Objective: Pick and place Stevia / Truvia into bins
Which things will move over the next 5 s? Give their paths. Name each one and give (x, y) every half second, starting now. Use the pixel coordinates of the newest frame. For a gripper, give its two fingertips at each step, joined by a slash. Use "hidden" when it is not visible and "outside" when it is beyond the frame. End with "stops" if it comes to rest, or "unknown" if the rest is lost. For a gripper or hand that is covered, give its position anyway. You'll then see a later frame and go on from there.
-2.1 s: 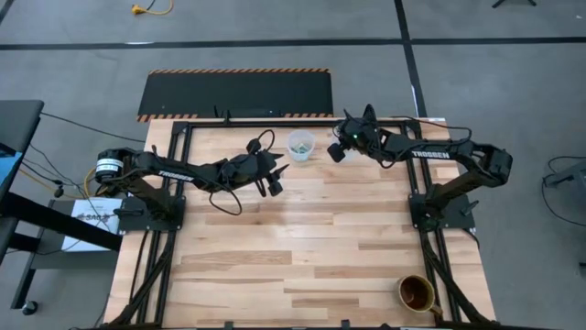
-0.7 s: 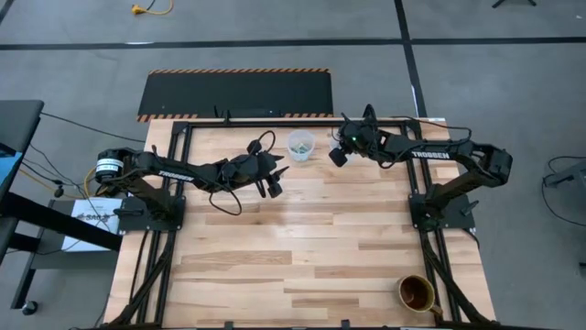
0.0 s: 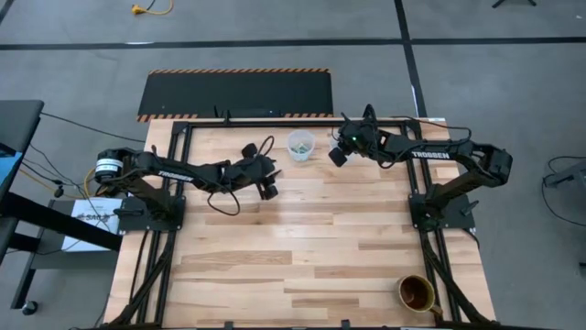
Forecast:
robot's left gripper: (277, 161)/(281, 169) (243, 167)/(248, 174) (242, 176)/(247, 183) (238, 174)/(244, 181) (223, 180)/(229, 187) (223, 181)/(229, 188) (228, 184)/(228, 185) (241, 177)/(241, 177) (261, 176)/(261, 176) (238, 177)/(238, 177) (248, 177)/(248, 177)
robot's right gripper: (338, 139)/(342, 135) (333, 141)/(336, 137) (312, 167)/(312, 161) (311, 174)/(311, 168) (312, 175)/(311, 169) (312, 177)/(311, 171) stops

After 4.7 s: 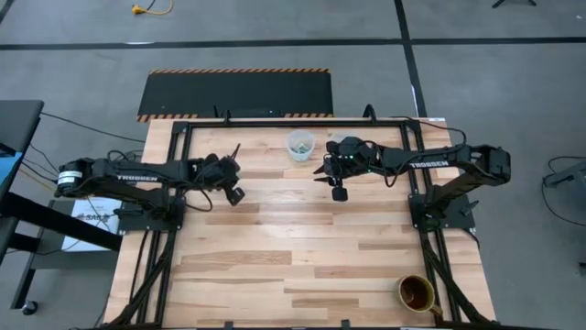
green and white sweetener packet: hidden (276, 165) (288, 172) (298, 174) (298, 174) (299, 175) (300, 173) (301, 171) hidden hidden hidden
robot's left gripper: (238, 179)/(238, 179) (262, 174)/(262, 174) (288, 175)/(288, 175) (296, 178)/(296, 178) (296, 178)/(296, 178) (296, 177)/(296, 177) (296, 175)/(296, 176) (296, 181)/(295, 191) (282, 174)/(285, 184) (281, 174)/(284, 183) (275, 172)/(279, 181)
robot's right gripper: (315, 180)/(314, 174) (314, 179)/(313, 173) (304, 179)/(303, 173) (303, 178)/(302, 167) (300, 182)/(299, 167) (300, 177)/(299, 173) (299, 175)/(299, 174) (305, 156)/(305, 156) (334, 142)/(334, 142) (340, 142)/(341, 140) (337, 143)/(341, 138)

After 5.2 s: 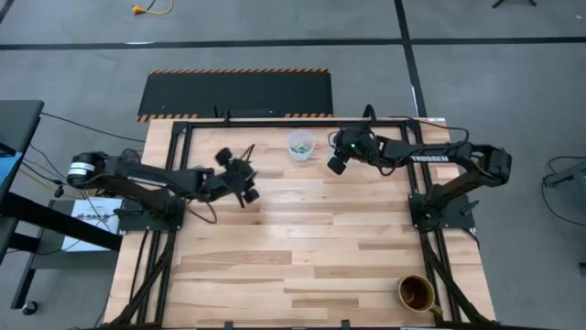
robot's left gripper: (253, 162)/(259, 171) (224, 172)/(231, 179) (223, 172)/(229, 178) (231, 176)/(232, 177) (262, 170)/(262, 170) (286, 178)/(286, 178) stops
robot's right gripper: (333, 146)/(337, 140) (317, 157)/(320, 151) (315, 165)/(316, 158) (314, 165)/(316, 158) (308, 168)/(309, 161) (302, 177)/(302, 170) (298, 185)/(297, 173) (298, 186)/(296, 175) (297, 185)/(296, 174) (296, 185)/(294, 174) (288, 187)/(286, 178)

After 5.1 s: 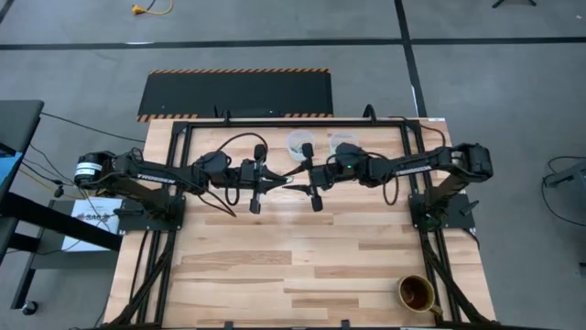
robot's left gripper: (289, 179)/(289, 179) (290, 181)/(290, 181) (290, 179)/(290, 179) (282, 179)/(282, 184) (277, 167)/(279, 174) (277, 166)/(278, 174) (277, 167)/(278, 174) (277, 167)/(278, 174) (276, 166)/(278, 173) (229, 154)/(234, 158) (217, 177)/(220, 182)
robot's right gripper: (283, 187)/(282, 178) (283, 185)/(281, 179) (283, 181)/(283, 181) (285, 168)/(285, 168) (319, 134)/(319, 134) (341, 134)/(341, 134) (338, 137)/(341, 133) (340, 141)/(345, 134) (350, 139)/(355, 132) (329, 142)/(334, 135) (316, 168)/(316, 160)

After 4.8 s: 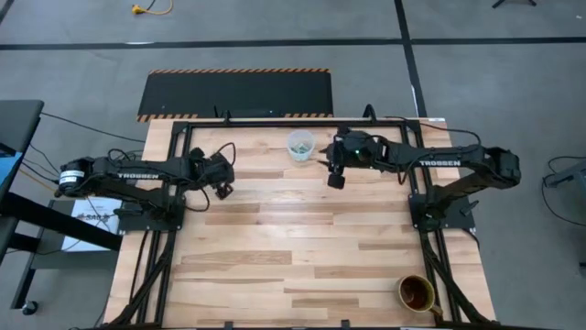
robot's left gripper: (216, 166)/(220, 171) (202, 174)/(206, 179) (194, 170)/(198, 174) (193, 165)/(196, 170) (195, 164)/(198, 168) (200, 162)/(203, 167) (200, 167)/(203, 172) (208, 164)/(209, 164) (226, 161)/(226, 161) (251, 155)/(251, 155) (285, 177)/(285, 177)
robot's right gripper: (318, 160)/(320, 152) (315, 171)/(316, 163) (314, 173)/(314, 165) (314, 174)/(314, 166) (314, 174)/(314, 166) (314, 174)/(314, 166) (314, 175)/(314, 167) (314, 178)/(313, 170) (314, 179)/(313, 171) (312, 178)/(312, 170) (302, 179)/(302, 169)

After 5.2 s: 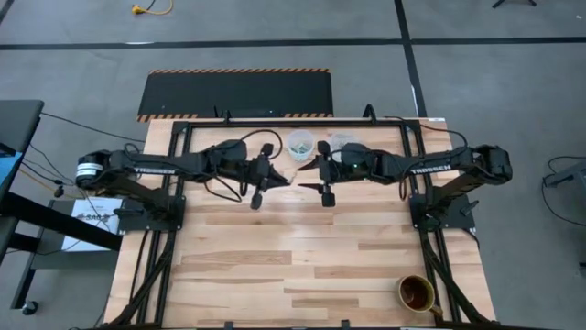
green and white sweetener packet: (292, 180) (292, 180) (293, 180) (293, 181) (299, 165) (320, 137) hidden hidden hidden hidden (344, 147)
robot's left gripper: (290, 183)/(290, 183) (290, 186)/(290, 186) (290, 185)/(290, 185) (291, 183)/(291, 184) (292, 182)/(289, 193) (283, 155)/(285, 167) (276, 145)/(279, 157) (275, 145)/(279, 157) (255, 132)/(259, 145) (225, 148)/(229, 158) (220, 156)/(224, 164)
robot's right gripper: (299, 183)/(298, 170) (298, 188)/(296, 171) (297, 184)/(296, 177) (296, 179)/(296, 179) (298, 166)/(298, 166) (324, 136)/(324, 136) (348, 136)/(348, 136) (350, 139)/(352, 137) (345, 145)/(349, 141) (324, 156)/(328, 150) (355, 168)/(355, 160)

